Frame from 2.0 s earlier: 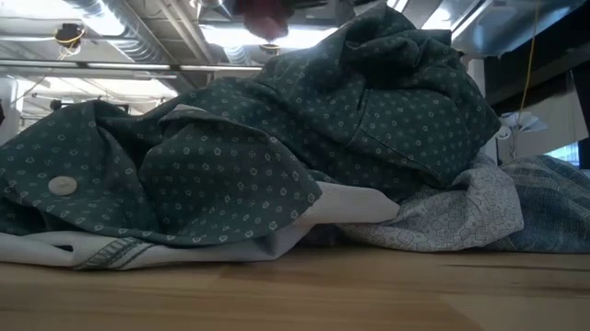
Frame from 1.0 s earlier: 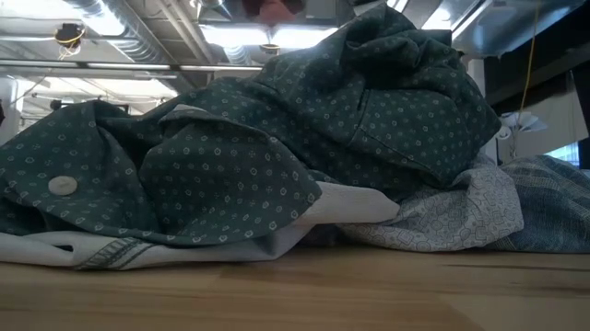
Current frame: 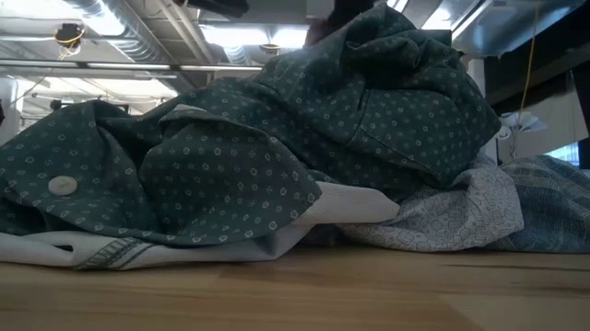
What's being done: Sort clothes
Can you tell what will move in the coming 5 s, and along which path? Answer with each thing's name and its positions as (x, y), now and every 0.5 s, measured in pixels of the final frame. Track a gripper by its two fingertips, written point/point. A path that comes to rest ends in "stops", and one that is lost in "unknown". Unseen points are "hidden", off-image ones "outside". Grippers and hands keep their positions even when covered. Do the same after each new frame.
robot's right gripper: (317, 31)/(317, 31) (324, 48)/(323, 47) outside (389, 27)/(363, 25) (426, 62)/(383, 61) (420, 71)/(380, 66) (421, 71)/(380, 66) (421, 71)/(380, 66) (421, 71)/(380, 66) (420, 71)/(380, 65) (415, 67)/(375, 61)

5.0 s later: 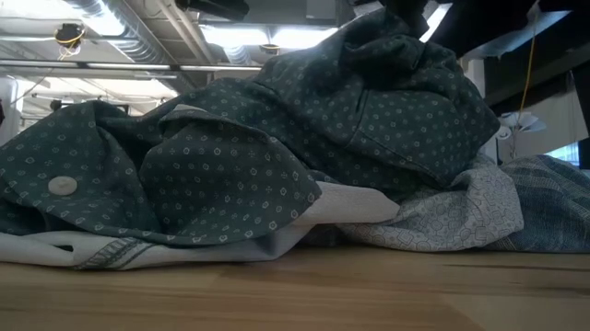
green patterned shirt: (254, 153) (254, 153) (254, 153) (254, 151) (254, 150) (245, 160) (236, 164) (235, 154) (236, 141) (264, 128) (293, 114)
light grey patterned shirt: (355, 197) (355, 197) (355, 197) (355, 197) (355, 197) (353, 196) (345, 192) (340, 186) stops
robot's right gripper: (415, 67)/(375, 61) (414, 65)/(375, 60) (414, 65)/(374, 60) (413, 65)/(374, 60) (392, 52)/(353, 45) (386, 114)/(346, 98) (354, 126)/(351, 124) (356, 45)/(354, 44) outside outside (340, 11)/(341, 10)

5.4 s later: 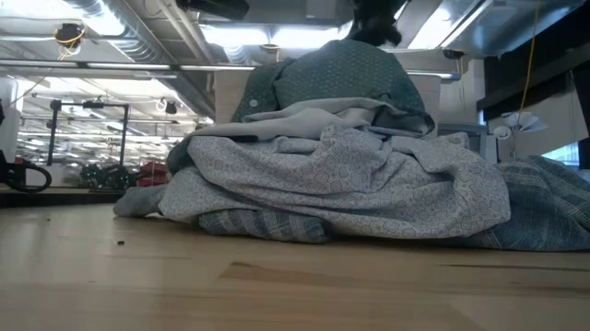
green patterned shirt: (315, 104) (315, 104) (315, 105) (310, 105) (303, 105) (300, 92) (324, 61) (380, 44) (350, 35) (344, 32) (330, 55)
robot's left gripper: (242, 17)/(245, 12) (242, 17)/(245, 12) (243, 17)/(246, 11) (243, 16)/(246, 11) (244, 16)/(247, 10) (243, 17)/(246, 11) (243, 17)/(246, 11) (243, 17)/(246, 11) (248, 9)/(251, 2) (250, 4)/outside (250, 3)/outside
robot's right gripper: (344, 52)/(341, 45) (382, 5)/(363, 1) (430, 70)/(400, 47) (389, 104)/(365, 72) (362, 123)/(342, 98) (335, 48)/(334, 45) outside outside outside outside outside

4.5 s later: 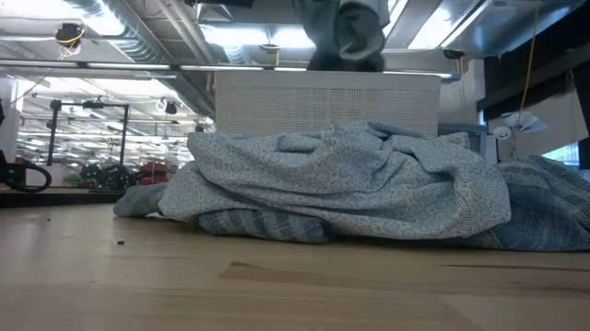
green patterned shirt: (344, 32) (330, 55) (316, 78) hidden hidden hidden hidden hidden hidden hidden hidden
light grey patterned shirt: (337, 181) (337, 181) (337, 181) (337, 181) (337, 181) (337, 181) (337, 181) (337, 182) (310, 172) (306, 150) (309, 105)
robot's left gripper: (250, 4)/outside (250, 3)/outside (245, 14)/(248, 8) (242, 20)/(244, 14) (223, 46)/(224, 41) (206, 54)/(203, 48) (200, 98)/(196, 96) (206, 111)/(201, 110) (238, 73)/(236, 71) outside (257, 1)/outside
robot's right gripper: outside outside (318, 45)/(319, 42) (342, 28)/(340, 19) outside (476, 12)/(429, 4) (474, 119)/(429, 94) (417, 142)/(380, 116) (365, 161)/(353, 149) (343, 102)/(342, 101) (336, 15)/(336, 14)

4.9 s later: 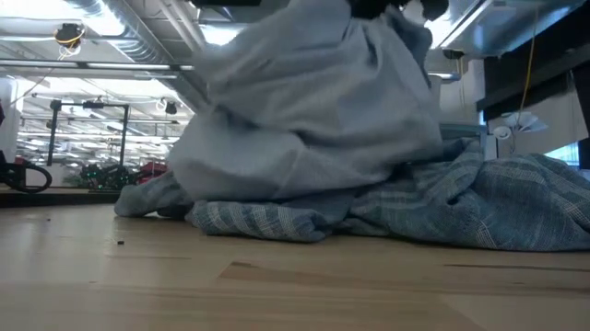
light grey patterned shirt: (308, 109) (312, 93) (325, 68) (334, 42) (329, 29) (324, 53) hidden hidden hidden hidden hidden
robot's left gripper: outside outside outside outside outside outside outside outside (233, 2)/outside (230, 9)/outside (226, 26)/(221, 17)
robot's right gripper: (334, 27)/(333, 26) outside outside outside outside outside (335, 61)/(335, 60) (354, 100)/(353, 96) (350, 68)/(346, 62) (361, 13)/(346, 11) (429, 55)/(392, 46)

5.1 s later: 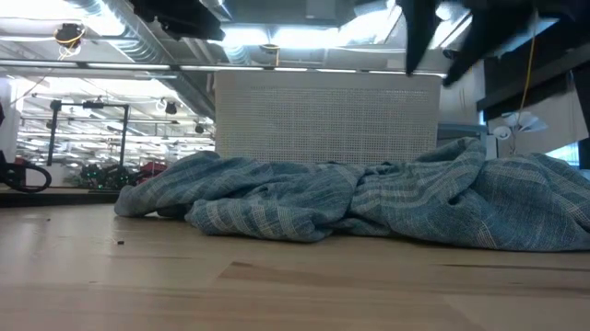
blue plaid shirt: (365, 198) (365, 198) (365, 199) (363, 201) (361, 201) (360, 201) (359, 201) (358, 202) (356, 201) (353, 199) (350, 197)
robot's left gripper: (224, 35)/(218, 27) (214, 66)/(207, 60) (202, 108)/(195, 102) (197, 138)/(190, 135) (204, 136)/(196, 133) (201, 136)/(193, 132) (206, 129)/(199, 124) (202, 140)/(193, 136) (202, 141)/(193, 136) (204, 138)/(195, 132) (214, 155)/(205, 151)
robot's right gripper: (440, 74)/(403, 64) (450, 125)/(413, 107) (454, 154)/(413, 134) (443, 167)/(406, 143) (448, 170)/(406, 146) (435, 165)/(392, 138) (437, 187)/(393, 160) (431, 184)/(389, 156) (421, 181)/(380, 153) (419, 179)/(378, 150) (385, 161)/(352, 132)

